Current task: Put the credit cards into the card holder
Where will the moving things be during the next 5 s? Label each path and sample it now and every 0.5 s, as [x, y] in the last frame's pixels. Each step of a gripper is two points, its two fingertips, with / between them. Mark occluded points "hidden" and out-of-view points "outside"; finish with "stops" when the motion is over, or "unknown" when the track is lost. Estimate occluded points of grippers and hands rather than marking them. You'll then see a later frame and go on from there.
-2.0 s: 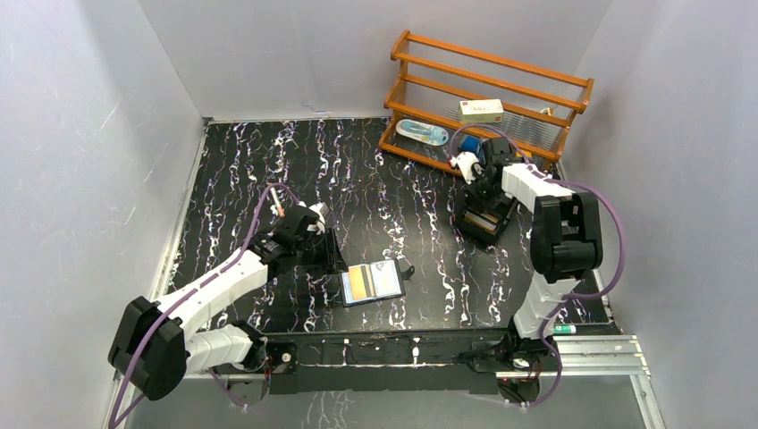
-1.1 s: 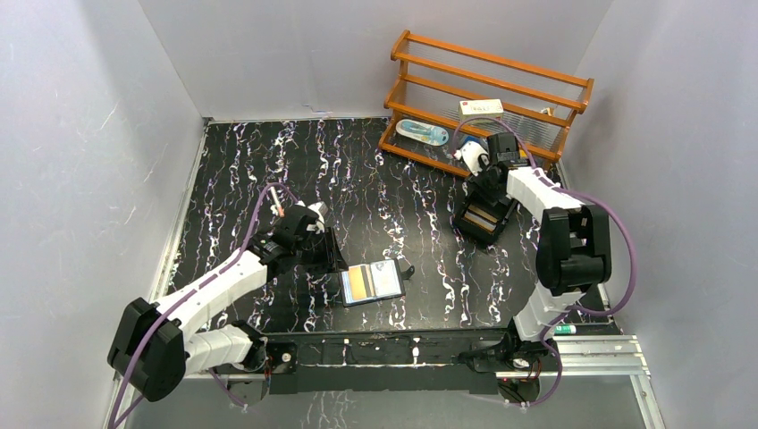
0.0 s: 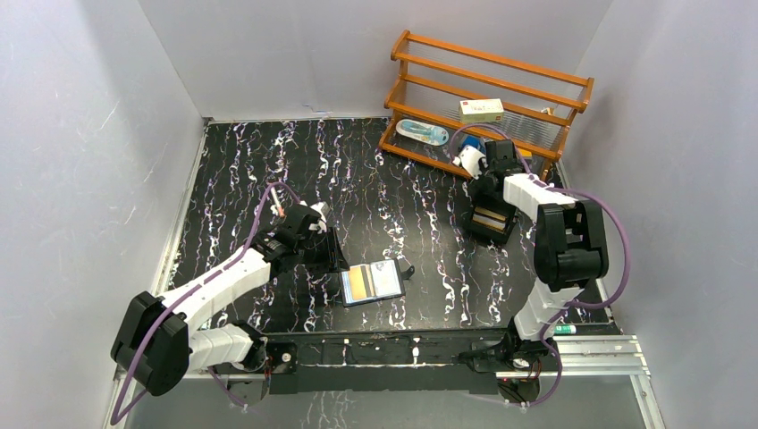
robot's left gripper: [341, 269]/[348, 268] [342, 269]/[349, 268] [343, 267]/[350, 266] [343, 267]/[350, 266] [343, 267]/[350, 266] [344, 267]/[351, 266] [344, 268]/[351, 267] [344, 270]/[351, 268] [345, 270]/[351, 268] [348, 268]/[355, 266] [362, 242]/[370, 239]
robot's right gripper: [501, 190]/[505, 185] [504, 189]/[506, 187] [500, 191]/[507, 184] [498, 192]/[506, 182] [502, 189]/[504, 185] [503, 188]/[505, 185] [503, 188]/[505, 185] [504, 188]/[506, 186] [505, 189]/[505, 189] [503, 180]/[503, 180] [436, 171]/[436, 171]

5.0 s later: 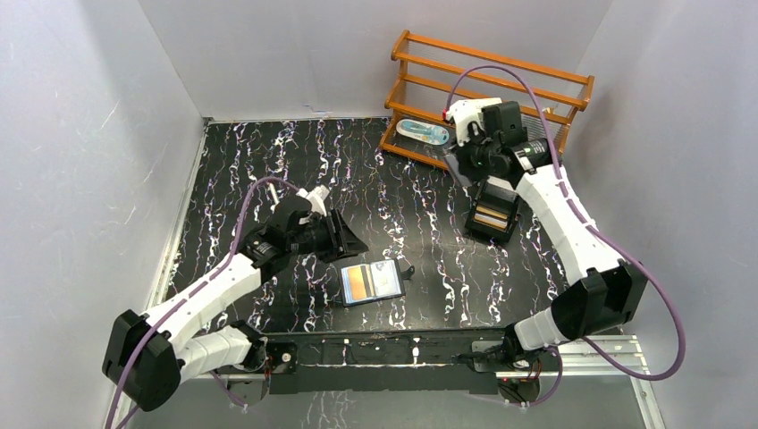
white card with black stripe: [457, 168] [407, 198] [385, 213] [381, 223] [370, 245] [362, 271] [363, 277] stops
black card box: [494, 214] [494, 214] [494, 214] [494, 214] [495, 210] [500, 198] stops
robot's left gripper: [358, 252]/[367, 248] [365, 228]/[373, 224] [373, 216]/[374, 215] [373, 221]/[373, 221] [357, 251]/[357, 251] [354, 272]/[354, 272] [355, 275]/[355, 275] stops
robot's right gripper: [460, 170]/[460, 170] [398, 200]/[398, 200] [393, 214]/[393, 214] [392, 220]/[395, 221] [393, 233]/[400, 235] [392, 268]/[402, 267] [393, 273]/[400, 272] stops

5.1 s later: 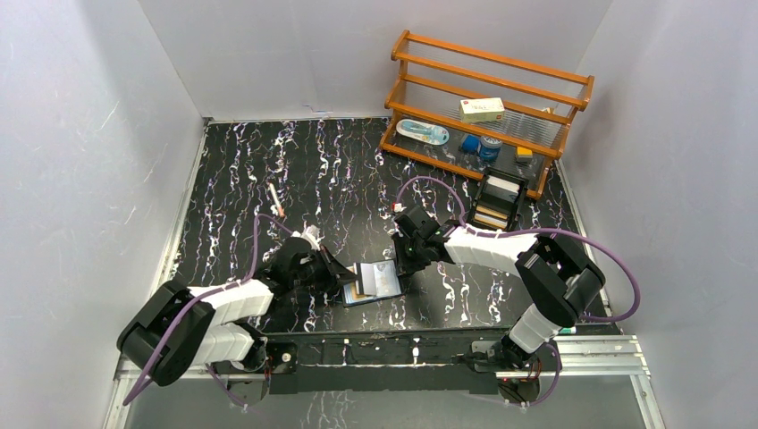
robot's left gripper: [357, 278]/[357, 278] [357, 280]/[357, 280] [358, 275]/[358, 275] [359, 275]/[359, 275] [368, 276]/[368, 276] [372, 277]/[376, 275] [362, 276]/[372, 272] [345, 282]/[359, 278] [346, 282]/[360, 277] [340, 283]/[357, 277] [348, 280]/[363, 275]

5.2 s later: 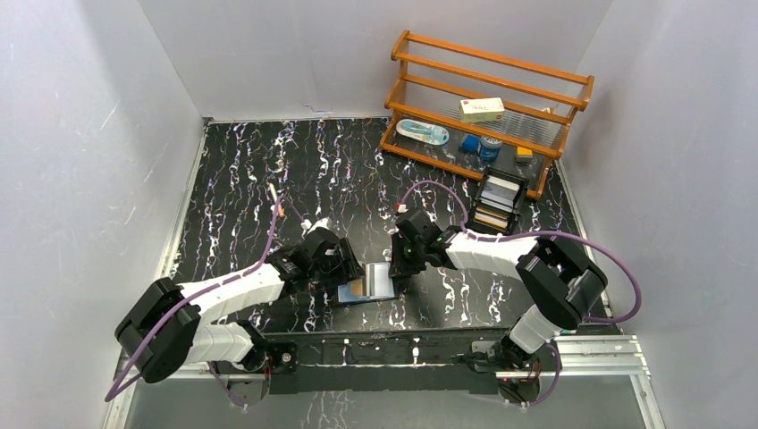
robot's left gripper: [348, 280]/[364, 275] [356, 275]/[371, 270] [365, 272]/[373, 270] [362, 275]/[366, 274] [352, 275]/[352, 275] [338, 259]/[350, 257] [335, 227]/[355, 228] stops
robot's right gripper: [390, 274]/[394, 274] [388, 273]/[394, 273] [393, 261]/[404, 260] [404, 240]/[422, 238] [428, 173]/[462, 165] [493, 182]/[514, 169] [498, 202]/[511, 190] [500, 199]/[510, 188] [503, 186]/[513, 174] [500, 190]/[509, 179] [504, 186]/[509, 180]

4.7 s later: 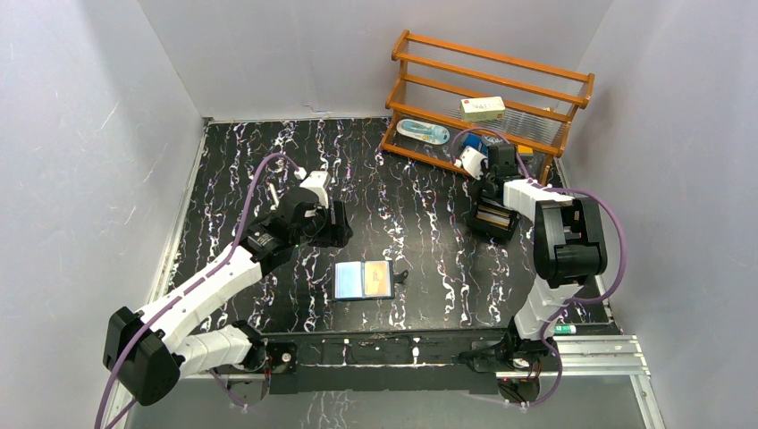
silver patterned card: hidden hidden hidden hidden hidden hidden hidden hidden hidden [469, 187] [426, 216]
robot's left gripper: [329, 229]/[350, 231] [331, 230]/[352, 232] [334, 232]/[354, 235] [336, 235]/[356, 238] [336, 235]/[356, 238] [335, 235]/[356, 238] [334, 235]/[356, 238] [333, 236]/[355, 239] [338, 240]/[359, 241] [338, 248]/[358, 247] [326, 265]/[341, 260]
robot's right gripper: [504, 186]/[508, 180] [504, 185]/[508, 180] [505, 184]/[505, 183] [505, 183]/[505, 182] [505, 181]/[505, 181] [504, 182]/[504, 182] [500, 192]/[501, 191] [500, 186]/[500, 186] [497, 183]/[497, 183] [454, 184]/[454, 184] [405, 204]/[405, 204]

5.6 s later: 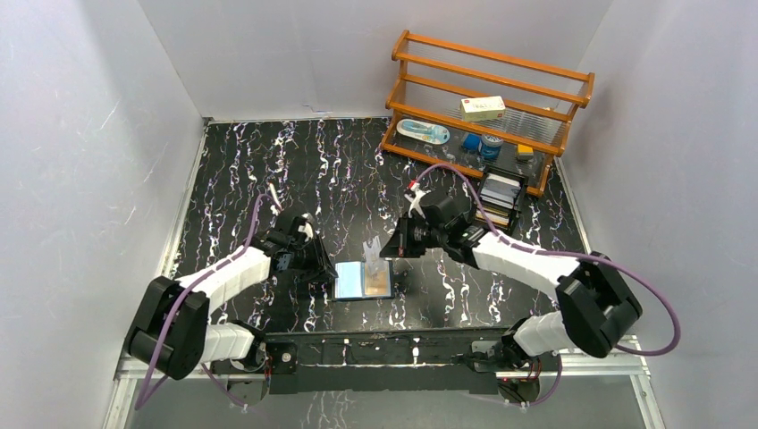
silver patterned card: [372, 252] [370, 262] [368, 272] [371, 274] [373, 277] [375, 276] [377, 275] [378, 274] [379, 273] stops
robot's left gripper: [330, 278]/[336, 276] [333, 280]/[337, 278] [336, 281]/[337, 281] [337, 281]/[337, 281] [339, 281]/[339, 281] [339, 281]/[339, 281] [340, 281]/[340, 281] stops
robot's right gripper: [382, 252]/[382, 252] [377, 263]/[377, 263] [377, 271]/[377, 271] [378, 274]/[378, 274] [383, 276]/[383, 276] [384, 274]/[384, 274] [386, 274]/[386, 274] [382, 267]/[382, 267] [382, 268]/[382, 268] [389, 263]/[389, 263] [390, 273]/[390, 273]

